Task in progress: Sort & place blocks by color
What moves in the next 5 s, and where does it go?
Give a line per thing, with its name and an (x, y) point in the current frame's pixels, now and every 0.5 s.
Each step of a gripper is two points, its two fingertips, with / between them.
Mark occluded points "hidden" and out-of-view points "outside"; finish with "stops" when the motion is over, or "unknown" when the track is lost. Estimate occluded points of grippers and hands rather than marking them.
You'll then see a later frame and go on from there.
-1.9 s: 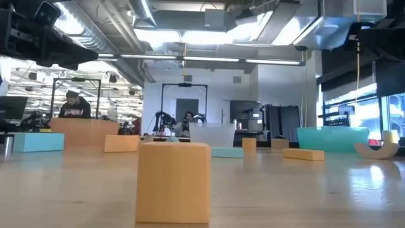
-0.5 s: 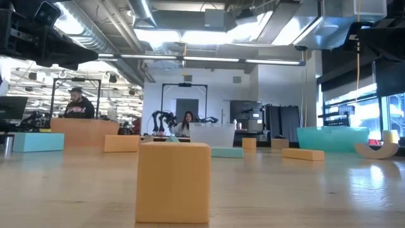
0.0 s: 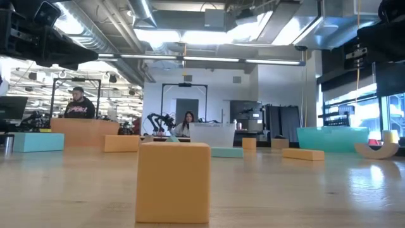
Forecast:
wooden arch block: (377, 151) (377, 151) (377, 151) (377, 151) (377, 151) (377, 151) (377, 151) (377, 151) (376, 151) (374, 151) (363, 144)
robot's left gripper: (96, 56)/(95, 56) (97, 57)/(96, 57) (99, 57)/(98, 57) (102, 47)/(101, 46) (102, 42)/(101, 41) (106, 35)/(106, 34) (107, 38)/(107, 37) (123, 19)/(123, 17) (125, 24)/(125, 23) stops
robot's right gripper: (359, 34)/(359, 34) (334, 36)/(334, 36) (338, 34)/(338, 34) (335, 40)/(337, 43) (340, 50)/(347, 59) (352, 72)/(360, 78) (355, 95)/(362, 97) (369, 130)/(377, 130) (372, 150)/(380, 149) (367, 161)/(374, 161) (364, 159)/(371, 159)

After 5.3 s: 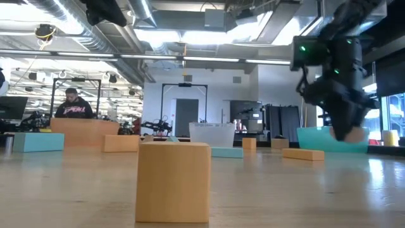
wooden arch block: (347, 134) (340, 129) (333, 123) (329, 136) (328, 144) stops
robot's left gripper: (126, 25)/(126, 23) (126, 25)/(126, 24) (126, 25)/(126, 24) (126, 25)/(126, 24) (127, 25)/(127, 23) (115, 34)/(115, 33) (104, 42)/(104, 40) (104, 50)/(105, 48) (106, 59)/(117, 47) (117, 85)/(128, 76) (121, 122)/(127, 124)
robot's right gripper: (336, 140)/(344, 141) (316, 109)/(323, 109) (323, 122)/(331, 122) (321, 138)/(333, 136) (306, 111)/(316, 112) (294, 57)/(290, 66) (298, 46)/(290, 57) stops

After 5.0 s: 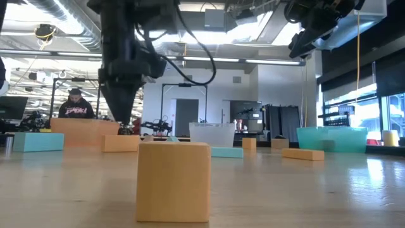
orange rectangular block: (121, 144) (121, 144) (121, 144) (141, 126) (172, 101) (202, 92) (205, 119) (212, 138) (214, 142) stops
robot's left gripper: (121, 122)/(127, 124) (119, 133)/(124, 140) (117, 146)/(121, 156) (120, 145)/(122, 149) (178, 99)/(183, 99) (207, 93)/(212, 91) (203, 118)/(210, 115) (204, 113)/(211, 110) (191, 68)/(195, 63) (172, 40)/(173, 32) (150, 41)/(147, 34)
robot's right gripper: (298, 47)/(289, 58) (297, 47)/(289, 57) (296, 46)/(288, 57) (296, 46)/(288, 57) (296, 46)/(288, 57) (290, 44)/(283, 54) (284, 46)/(278, 55) (283, 47)/(277, 56) (283, 41)/(278, 53) (356, 23)/(338, 46) outside

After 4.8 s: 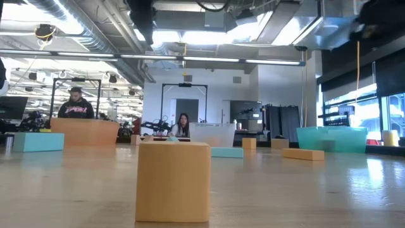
flat wooden plank block: hidden hidden hidden hidden hidden hidden hidden (386, 75) (348, 90) (332, 110) (333, 130)
robot's left gripper: (151, 43)/(150, 37) (148, 37)/(144, 29) (144, 34)/(138, 27) (142, 30)/(134, 22) (141, 29)/(134, 21) (142, 29)/(134, 21) (144, 31)/(136, 24) (150, 36)/(146, 30) (164, 40)/(163, 34) (164, 41)/(165, 35) (166, 40)/(167, 34)
robot's right gripper: outside outside outside outside outside outside outside (385, 74)/(396, 75) (327, 85)/(334, 86) (314, 106)/(320, 105) (315, 128)/(321, 126)

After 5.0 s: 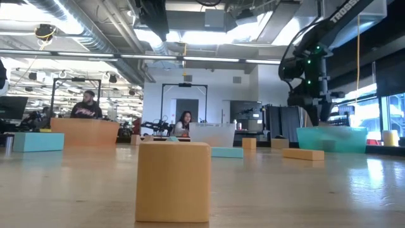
flat wooden plank block: (333, 130) (335, 145) stops
flat orange block: hidden hidden hidden hidden hidden hidden hidden (170, 141) (204, 97) (203, 111) (198, 134)
robot's left gripper: (166, 40)/(167, 34) (160, 42)/(162, 36) (155, 72)/(153, 67) (165, 109)/(164, 105) (157, 129)/(155, 128) (159, 142)/(156, 143) (157, 150)/(155, 153) (164, 153)/(163, 154) (211, 95)/(214, 94) (203, 114)/(207, 114) (200, 125)/(206, 124)
robot's right gripper: (315, 128)/(321, 126) (314, 127)/(324, 124) (291, 70)/(299, 74) (291, 46)/(297, 52) stops

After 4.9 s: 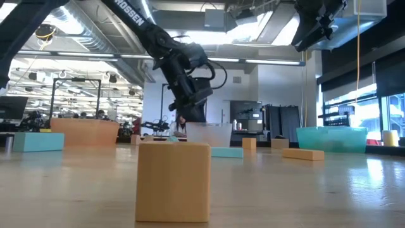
flat orange block: (198, 132) (199, 142) stops
teal rectangular block: (38, 142) (38, 142) (38, 142) (38, 142) (38, 142) (38, 142) (38, 142) (38, 142) (38, 142) (49, 138) (65, 131)
robot's left gripper: (200, 126)/(205, 125) (205, 112)/(210, 110) (158, 75)/(164, 73) (130, 60)/(139, 59) (39, 64)/(48, 69) (12, 107)/(21, 114) (29, 125)/(37, 131) (37, 126)/(46, 133) (32, 132)/(41, 140) (35, 147)/(44, 152) (83, 115)/(92, 117)

